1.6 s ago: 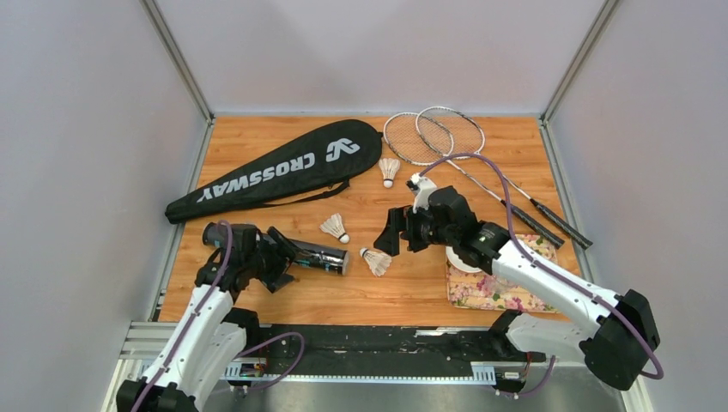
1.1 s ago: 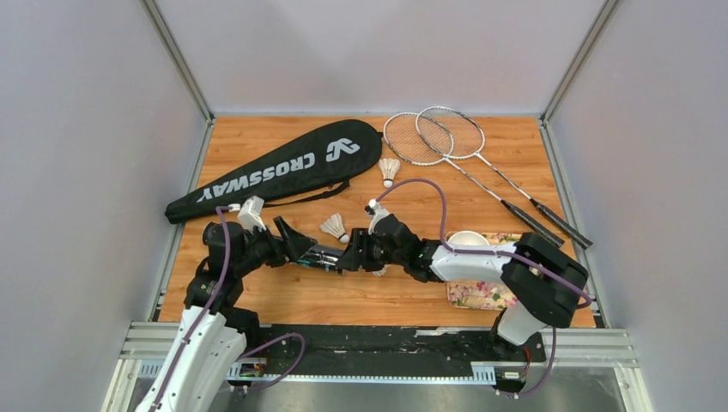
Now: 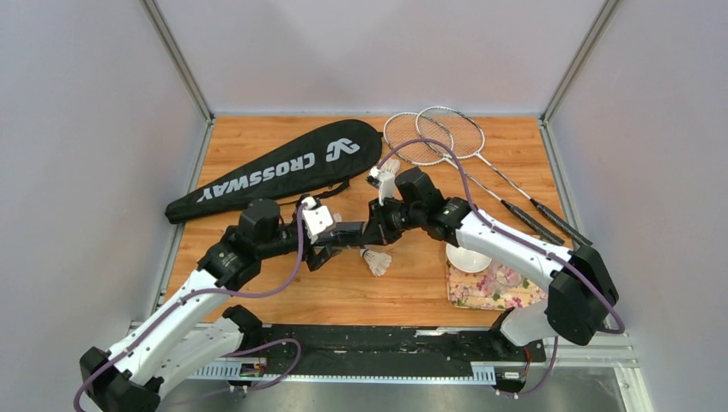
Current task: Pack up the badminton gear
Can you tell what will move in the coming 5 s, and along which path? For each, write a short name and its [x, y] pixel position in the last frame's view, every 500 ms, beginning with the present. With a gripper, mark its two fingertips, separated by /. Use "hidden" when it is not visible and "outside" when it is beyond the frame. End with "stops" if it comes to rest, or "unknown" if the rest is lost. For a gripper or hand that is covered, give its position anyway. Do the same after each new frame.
black shuttlecock tube: [305, 237] [305, 238] [305, 238] [304, 239] [297, 243] [297, 242] [297, 242] [297, 242] [298, 244] [297, 241] [290, 240]
clear plastic tube lid: [369, 233] [367, 234] [367, 234] [365, 233] [360, 238] [358, 237] [358, 236] [358, 236] [364, 237] [392, 225] [414, 251]
robot's right gripper: [360, 242]/[360, 242] [361, 244]/[361, 244] [359, 244]/[359, 244] [354, 243]/[357, 240] [350, 235]/[358, 229] [346, 236]/[352, 232] [345, 242]/[353, 239] [348, 240]/[348, 240] [357, 242]/[357, 242] [385, 227]/[385, 227] [404, 248]/[404, 248]

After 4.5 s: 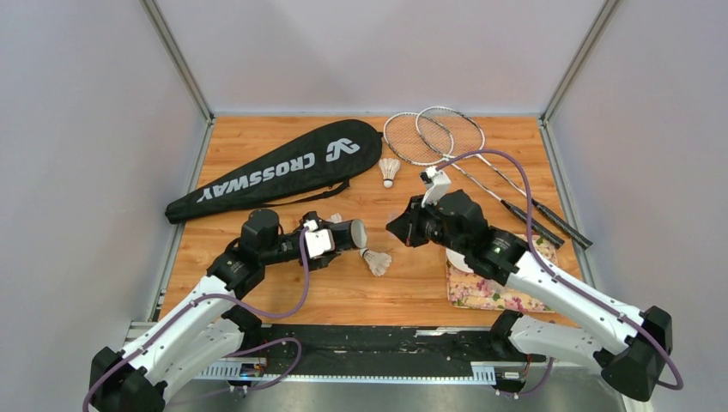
clear plastic tube lid: [394, 224] [414, 252] hidden hidden hidden [421, 258] stops
white feather shuttlecock: [377, 262] [377, 262] [377, 262] [376, 260] [376, 250] [383, 210] [374, 231] [359, 229] [350, 226] [346, 215] [334, 207]
robot's left gripper: [333, 225]/[340, 252] [322, 215]/[333, 241] [318, 210]/[331, 235] [318, 209]/[331, 235] [321, 211]/[333, 237] [331, 222]/[340, 250] [333, 225]/[340, 253] [333, 223]/[341, 251] [330, 219]/[340, 247] [325, 208]/[340, 235] [318, 203]/[336, 228]
robot's right gripper: [387, 226]/[387, 226] [405, 248]/[405, 248] [389, 261]/[410, 259] [365, 259]/[380, 261] [376, 251]/[376, 251] [390, 216]/[390, 216] [377, 238]/[377, 238] [349, 236]/[349, 236] [343, 232]/[351, 227] [353, 200]/[353, 200] [322, 210]/[322, 210]

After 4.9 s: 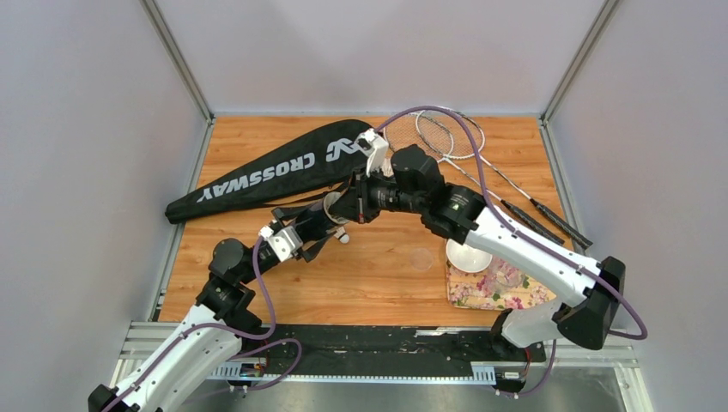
black shuttlecock tube: [287, 236] [284, 235] [275, 228] [264, 225] [259, 224] [258, 224] [268, 224] [282, 226] [288, 227] stops
white feather shuttlecock: [334, 207] [328, 205] [303, 189] [278, 179] [268, 176] [267, 176] [285, 178] [307, 188] hidden hidden hidden
white feather shuttlecock: [336, 228] [336, 228] [336, 228] [336, 228] [336, 228] [336, 234] [354, 212] [337, 180] [315, 176] [310, 188] [313, 197]
robot's left gripper: [319, 203]/[336, 229] [315, 200]/[334, 225] [294, 190]/[318, 209] [262, 186]/[292, 197] [252, 184]/[282, 194] [253, 184]/[283, 194] [266, 184]/[294, 197] [299, 190]/[321, 211] [302, 191]/[323, 213] [299, 189]/[321, 211] [305, 194]/[326, 218]
robot's right gripper: [330, 211]/[330, 211] [322, 206]/[329, 202] [379, 148]/[402, 145] [332, 180]/[359, 190] [328, 206]/[347, 212] [339, 221]/[344, 222] [358, 206]/[358, 206] [347, 143]/[347, 143] [316, 156]/[317, 156] [309, 180]/[329, 172] [307, 198]/[326, 186]

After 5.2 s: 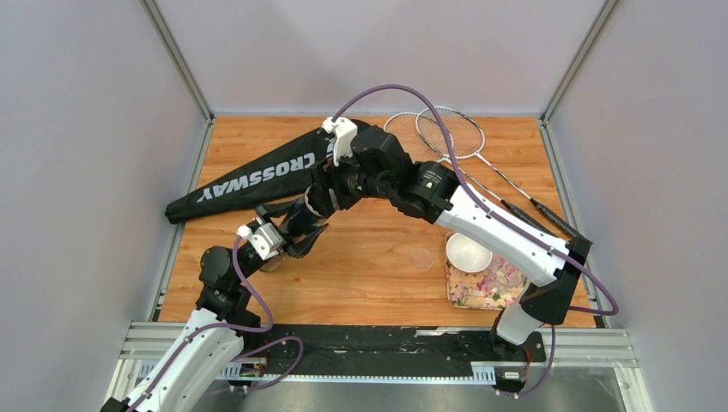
white feather shuttlecock: [315, 204] [311, 194] [307, 186] [309, 186] [311, 187] [312, 187] [312, 187] [315, 188] [331, 199] [334, 203] hidden
white feather shuttlecock: hidden hidden [389, 172] [389, 172] [389, 173] [393, 181] [397, 190] [397, 186] [372, 164] [342, 196] [336, 204]
robot's left gripper: [309, 197]/[328, 222] [309, 196]/[328, 221] [296, 186]/[319, 206] [298, 186]/[321, 207] [299, 187]/[322, 208] [300, 187]/[322, 208] [300, 187]/[323, 208] [301, 187]/[323, 208] [319, 196]/[335, 222] [324, 199]/[339, 225] [326, 200]/[339, 227]
robot's right gripper: [305, 204]/[325, 190] [312, 205]/[336, 187] [368, 131]/[393, 121] [370, 148]/[388, 137] [375, 157]/[390, 149] [383, 181]/[392, 176] [381, 191]/[392, 189] [392, 186]/[392, 186] [369, 170]/[369, 170] [342, 200]/[342, 200] [319, 218]/[335, 202]

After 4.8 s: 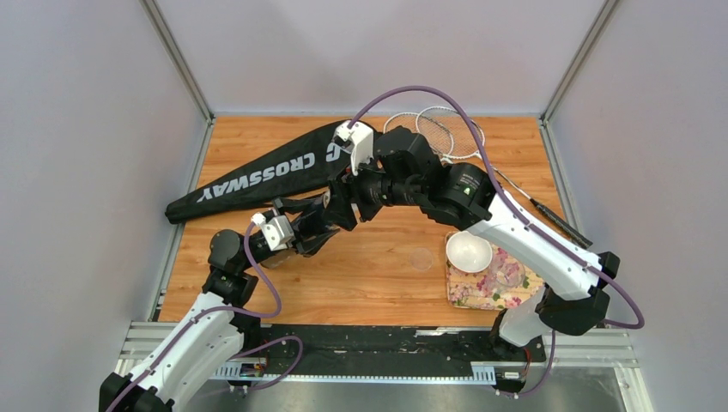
clear plastic tube lid: [421, 258] [421, 258] [421, 258] [421, 258] [421, 258] [417, 255] [411, 250] [378, 222] [350, 205] [345, 205] [342, 205]
white feather shuttlecock: [336, 204] hidden hidden [328, 190] [327, 189] [327, 189] [329, 190] [336, 198] [341, 204] stops
robot's left gripper: [325, 200]/[339, 227] [326, 200]/[339, 227] [324, 199]/[338, 226] [317, 193]/[334, 217] [312, 190]/[331, 213] [313, 190]/[331, 213] [314, 190]/[332, 214] [327, 199]/[340, 226] [330, 202]/[342, 230] stops
robot's right gripper: [324, 216]/[340, 200] [307, 218]/[325, 205] [297, 213]/[317, 205] [385, 205]/[408, 191] [403, 246]/[420, 240] [404, 264]/[412, 260] [407, 255]/[407, 255] [372, 197]/[372, 197] [343, 208]/[343, 208] [335, 209]/[335, 209] [334, 209]/[334, 209]

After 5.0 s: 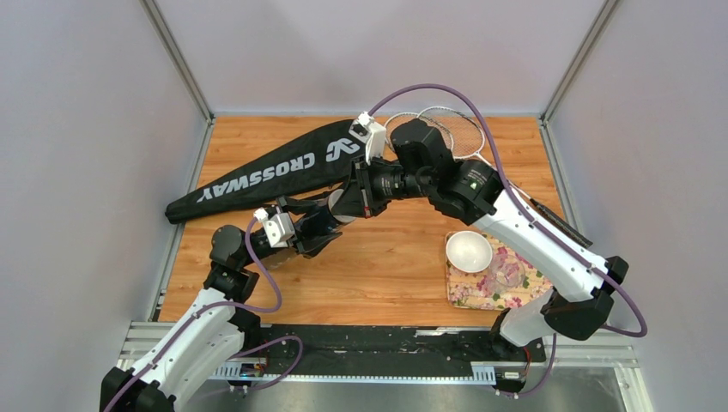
clear plastic tube lid: [342, 205] [342, 203] [342, 201] [343, 200] [353, 194] [345, 198] [342, 201] stops
robot's right gripper: [334, 209]/[334, 209] [332, 206]/[332, 206] [331, 203]/[331, 203] [340, 203]/[340, 203] [355, 196]/[355, 196] [337, 207]/[337, 207] [333, 209]/[333, 209] [339, 205]/[339, 205] [333, 207]/[333, 207] [329, 207]/[329, 207] [325, 207]/[325, 207]

